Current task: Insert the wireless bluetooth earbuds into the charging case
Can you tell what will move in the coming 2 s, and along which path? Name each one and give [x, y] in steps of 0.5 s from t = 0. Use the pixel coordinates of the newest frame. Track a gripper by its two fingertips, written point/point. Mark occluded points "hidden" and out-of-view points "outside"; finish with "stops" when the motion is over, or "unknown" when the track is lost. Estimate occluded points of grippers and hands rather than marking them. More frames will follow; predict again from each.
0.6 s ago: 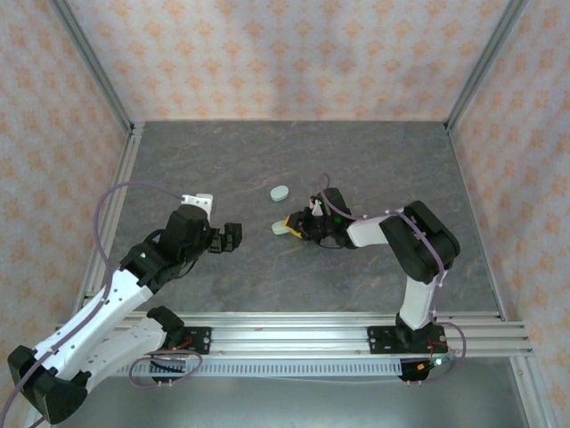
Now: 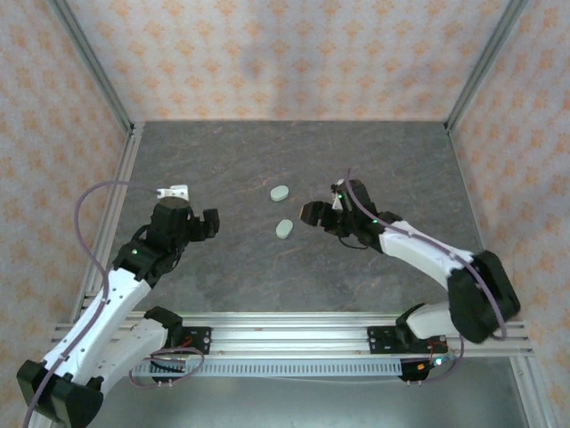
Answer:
robot's left gripper: [175, 215]/[210, 213] [140, 218]/[177, 213] [160, 213]/[192, 209] [174, 203]/[205, 202] [176, 199]/[207, 198]
robot's right gripper: [303, 215]/[321, 222] [384, 194]/[416, 204] [399, 194]/[429, 206] stops

